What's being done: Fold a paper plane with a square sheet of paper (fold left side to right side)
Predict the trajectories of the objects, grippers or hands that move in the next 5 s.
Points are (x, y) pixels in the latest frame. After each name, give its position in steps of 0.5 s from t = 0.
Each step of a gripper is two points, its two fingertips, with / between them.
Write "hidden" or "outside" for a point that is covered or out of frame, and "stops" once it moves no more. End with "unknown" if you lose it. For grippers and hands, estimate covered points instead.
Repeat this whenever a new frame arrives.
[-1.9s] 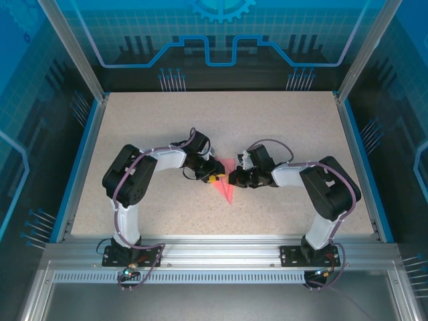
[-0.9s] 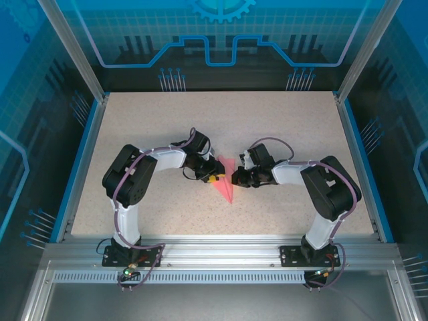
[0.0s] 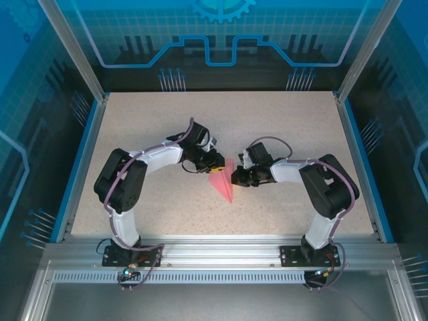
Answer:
robot's left gripper: (221, 169)/(224, 168) (226, 170)/(226, 170) (224, 174)/(224, 174) stops
robot's right gripper: (232, 182)/(232, 182) (232, 182)/(232, 182) (232, 182)/(232, 182) (232, 182)/(233, 182) (232, 175)/(234, 176) (224, 190)/(226, 190) (227, 194)/(229, 195) (228, 196)/(230, 196) (228, 198)/(230, 198) (229, 201)/(231, 201) (231, 203)/(231, 203)

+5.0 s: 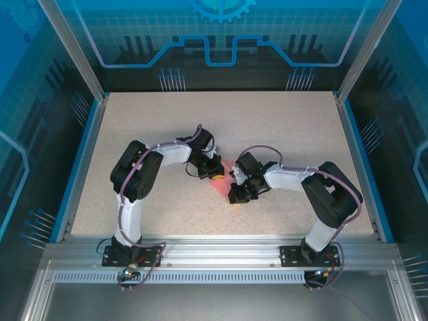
robot's left gripper: (222, 177)/(222, 177) (222, 177)/(222, 177) (222, 177)/(222, 177) (222, 177)/(222, 177) (220, 171)/(220, 171) (217, 163)/(217, 163) (204, 151)/(204, 151) (224, 174)/(224, 174) (227, 183)/(227, 183) stops
robot's right gripper: (231, 203)/(231, 203) (234, 207)/(234, 207) (226, 189)/(227, 189) (229, 191)/(229, 191) stops

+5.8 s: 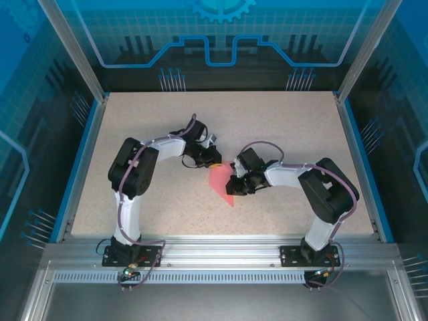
pink paper sheet: (223, 180) (223, 180) (223, 180) (223, 177) (222, 162) (221, 145) (225, 146) (229, 146) (232, 147) (231, 150) (231, 163)
robot's left gripper: (220, 164)/(221, 164) (204, 149)/(209, 146) (214, 171)/(220, 168) (224, 169)/(226, 168) (219, 143)/(219, 143) (220, 131)/(220, 131) (221, 132)/(221, 132) (220, 135)/(223, 132) (196, 133)/(205, 129) (165, 132)/(180, 128) (159, 134)/(175, 130)
robot's right gripper: (227, 193)/(229, 193) (228, 181)/(236, 181) (234, 176)/(244, 176) (236, 175)/(248, 177) (237, 171)/(249, 177) (224, 172)/(232, 179) (225, 163)/(229, 167) (231, 162)/(232, 163) (239, 161)/(240, 161) (246, 161)/(247, 160) (244, 171)/(244, 169)

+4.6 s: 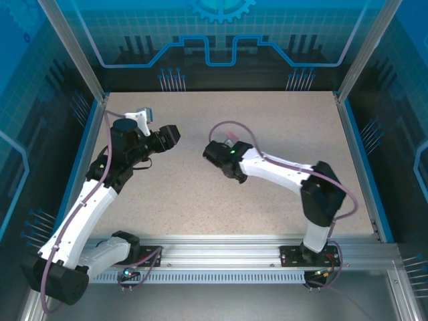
pink paper sheet: (231, 151) (231, 167) (235, 173) (235, 173) (235, 174) (234, 175) (233, 179) (233, 179) (234, 179) (234, 181) (231, 181)
robot's left gripper: (162, 133)/(177, 129) (160, 135)/(176, 131) (167, 140)/(182, 134) (201, 159)/(212, 153) (222, 166)/(231, 162) (226, 164)/(226, 164) (223, 168)/(223, 168) (224, 168)/(224, 168) (224, 168)/(224, 168) (223, 170)/(224, 170) (213, 160)/(224, 162)
robot's right gripper: (247, 162)/(248, 161) (242, 176)/(243, 171) (233, 196)/(244, 178) (240, 175)/(263, 167) (247, 170)/(267, 170) (246, 165)/(263, 166) (238, 163)/(248, 163) (235, 165)/(240, 165) (237, 166)/(239, 166) (240, 166)/(240, 166) (242, 165)/(242, 165)

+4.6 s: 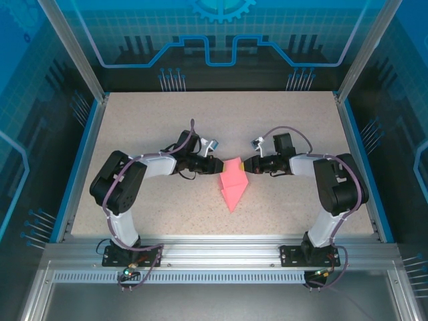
pink paper sheet: (233, 182) (230, 180) (227, 177) (226, 177) (225, 176) (226, 175) (230, 172) (235, 170) (237, 169) stops
robot's left gripper: (222, 170)/(225, 170) (214, 161)/(225, 164) (224, 185)/(236, 196) (223, 185)/(234, 194) (224, 188)/(229, 192) (225, 189)/(227, 190) (228, 183)/(229, 183) (233, 181)/(234, 182) stops
robot's right gripper: (241, 167)/(241, 167) (240, 165)/(240, 165) (237, 159)/(237, 159) (236, 162)/(236, 162) (236, 163)/(236, 163) (237, 161)/(240, 163) (253, 158)/(266, 162) (249, 173)/(262, 176) (246, 171)/(256, 175) (240, 169)/(248, 173) (237, 165)/(243, 169)

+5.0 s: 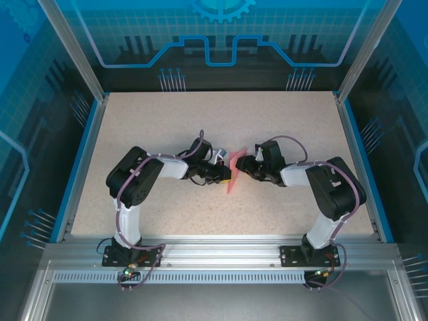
robot's left gripper: (232, 179)/(233, 179) (232, 179)/(233, 179) (229, 180)/(233, 178) (222, 170)/(228, 166) (226, 167)/(230, 165) (230, 165)/(230, 165) stops
robot's right gripper: (237, 165)/(243, 169) (236, 164)/(242, 169) (236, 165)/(242, 169) (236, 165)/(242, 169) (236, 165)/(242, 169) (236, 165)/(242, 169) (237, 164)/(244, 169) (239, 159)/(247, 165) (236, 155)/(244, 161) stops

